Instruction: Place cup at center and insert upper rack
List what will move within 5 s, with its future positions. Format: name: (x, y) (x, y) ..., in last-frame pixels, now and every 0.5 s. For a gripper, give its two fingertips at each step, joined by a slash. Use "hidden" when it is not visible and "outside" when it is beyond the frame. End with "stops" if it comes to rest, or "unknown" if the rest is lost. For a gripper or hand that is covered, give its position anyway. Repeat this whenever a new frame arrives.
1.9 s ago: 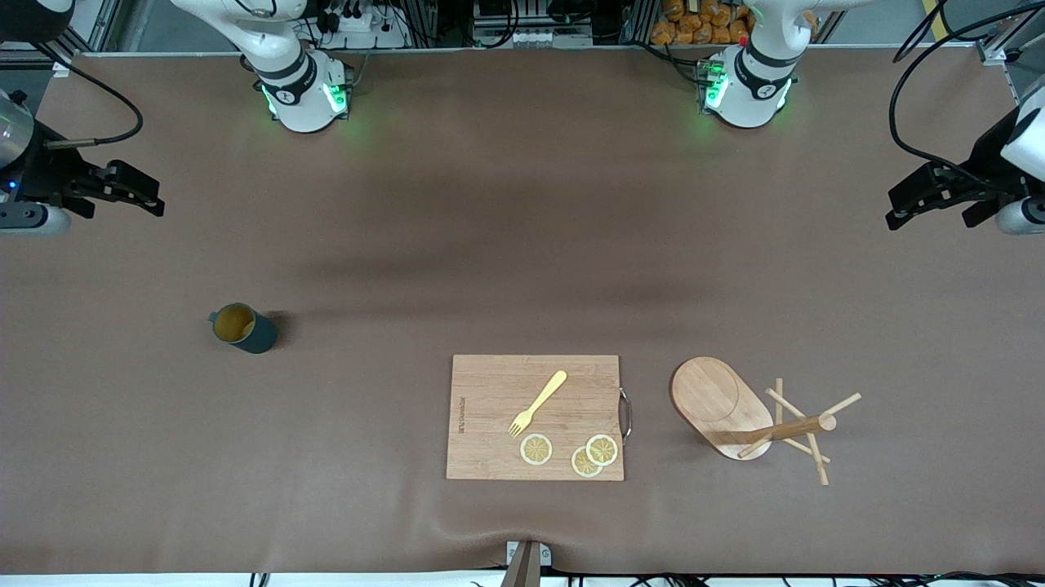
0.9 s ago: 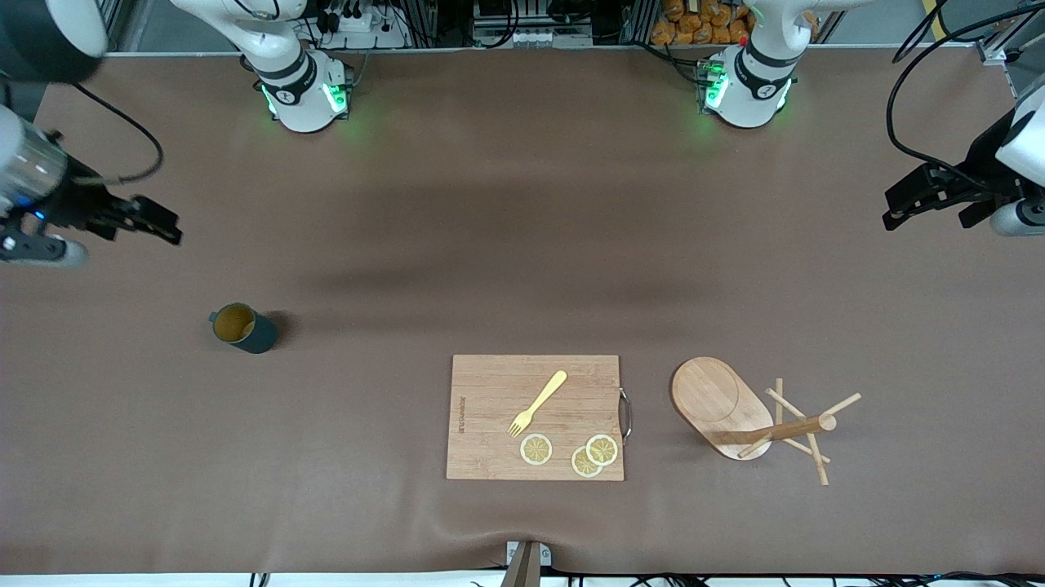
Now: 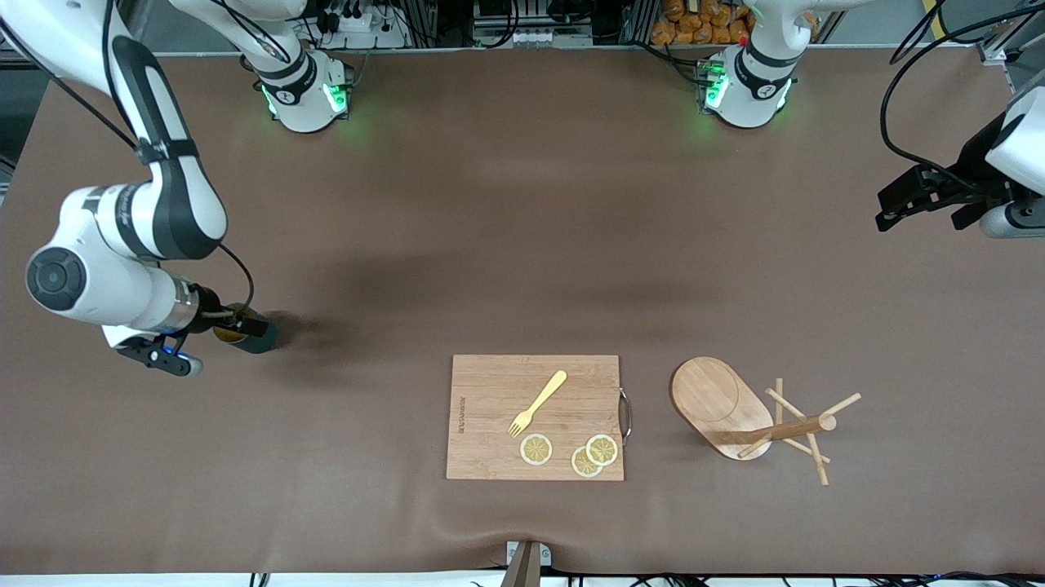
dark teal mug: (245, 328) (245, 328) (245, 328) (245, 331) (245, 318) (337, 283) (432, 247) (526, 212) (540, 217) stops
robot's right gripper: (220, 313)/(263, 328) (228, 325)/(268, 341) (246, 330)/(270, 340) (254, 336)/(256, 336) (255, 324)/(257, 325) (356, 299)/(358, 301) (469, 246)/(471, 247) (533, 221)/(535, 222) (549, 221)/(550, 222) (555, 219)/(557, 220) (547, 214)/(571, 232)

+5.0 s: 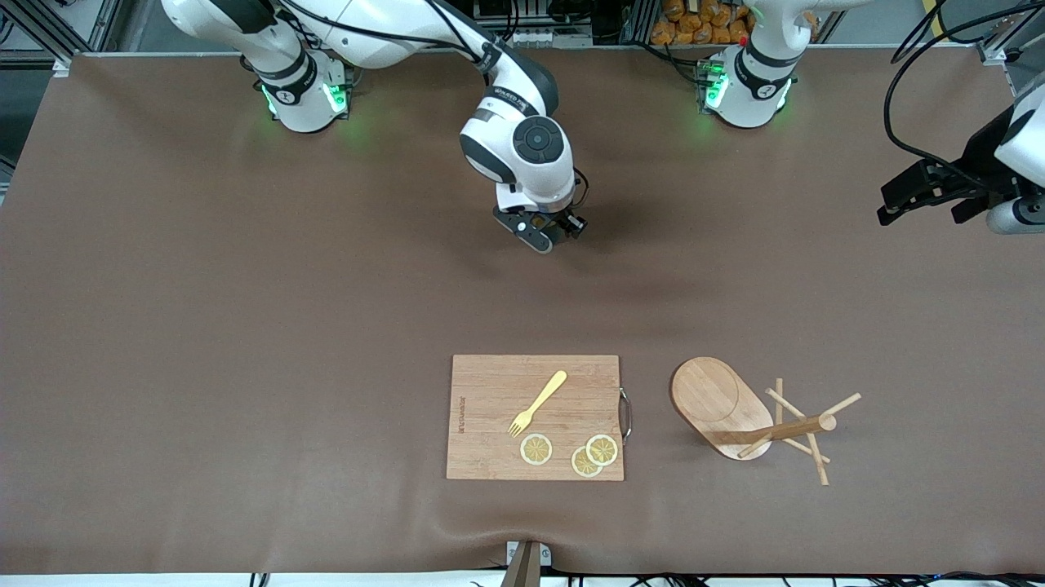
robot's left gripper: (883, 220)/(951, 218) (880, 220)/(949, 218) (878, 225)/(946, 224) (866, 235)/(934, 235) (842, 240)/(907, 236) (741, 257)/(803, 246) (608, 270)/(661, 247) (540, 249)/(585, 219) (506, 222)/(539, 190) (505, 205)/(533, 173) (506, 207)/(531, 175)
robot's right gripper: (547, 214)/(570, 231) (504, 225)/(544, 247) (391, 241)/(441, 254) (207, 207)/(265, 211) (105, 201)/(164, 203) (71, 189)/(129, 191) (64, 183)/(125, 186) stops

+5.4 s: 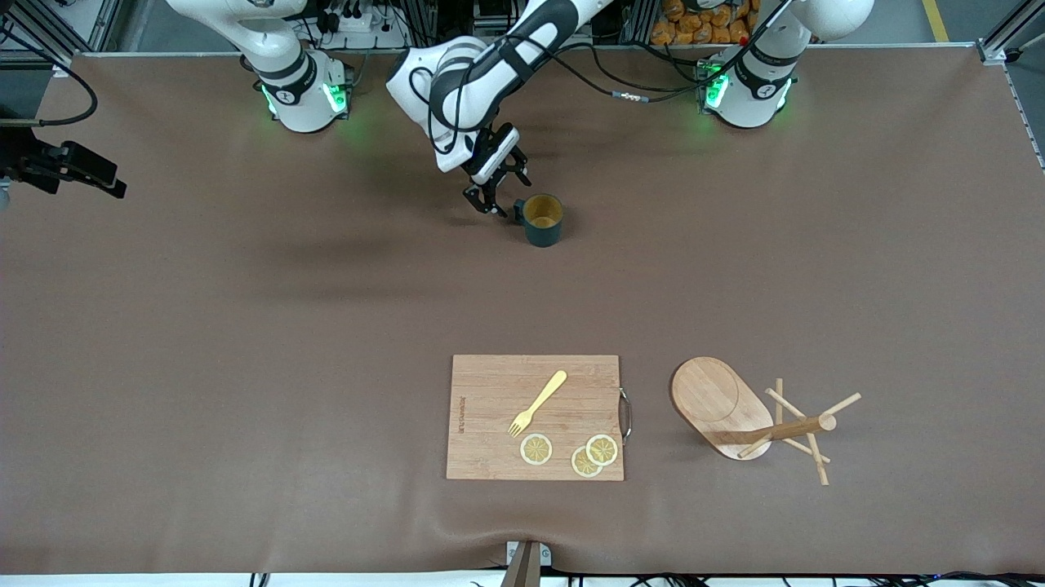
dark teal mug: (540, 220) (540, 220) (540, 220) (540, 220) (538, 223) (536, 226) (567, 255) (610, 295) (653, 324) (696, 353) (716, 368)
robot's left gripper: (504, 213)/(526, 184) (510, 214)/(527, 190) (515, 214)/(527, 196) (515, 216)/(526, 201) (516, 215)/(524, 203) (515, 215)/(520, 208) (524, 239)/(529, 231) (569, 282)/(574, 272) (639, 321)/(643, 310) (667, 338)/(670, 326) (694, 343)/(697, 332)

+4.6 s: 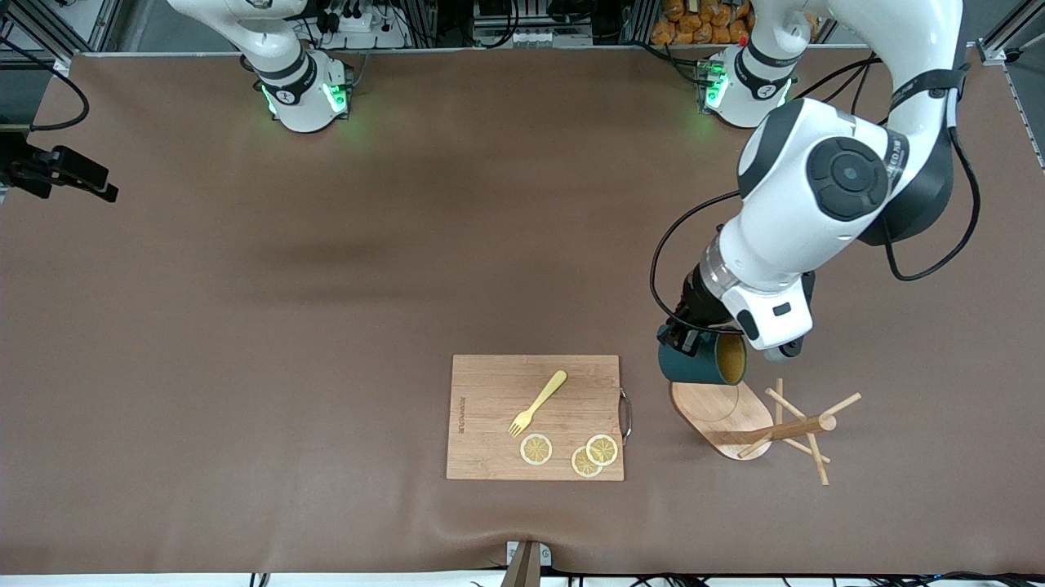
dark teal mug: (702, 357) (718, 370) (734, 384) (735, 384) (746, 375) (763, 374) (765, 384) (767, 395) (768, 401) stops
robot's left gripper: (665, 338)/(669, 326) (702, 346)/(705, 334) (725, 358)/(726, 345) (734, 369)/(733, 356) (750, 349)/(750, 337) (771, 356)/(770, 344) (784, 368)/(781, 356) (785, 376)/(782, 365) (786, 382)/(782, 371) stops

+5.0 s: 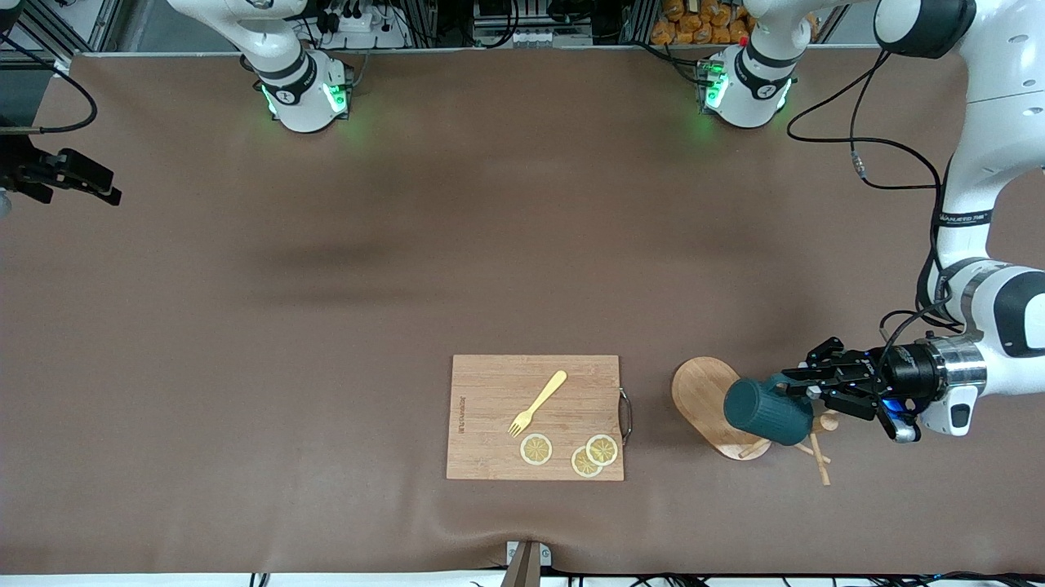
robot's left gripper: (788, 389)/(783, 378) (791, 400)/(779, 375) (820, 415)/(793, 364) (857, 406)/(825, 347) (872, 373)/(843, 317) (871, 307)/(861, 263) (822, 262)/(852, 229) (834, 265)/(888, 239) (882, 248)/(952, 227) (903, 226)/(975, 207) (903, 208)/(972, 191)

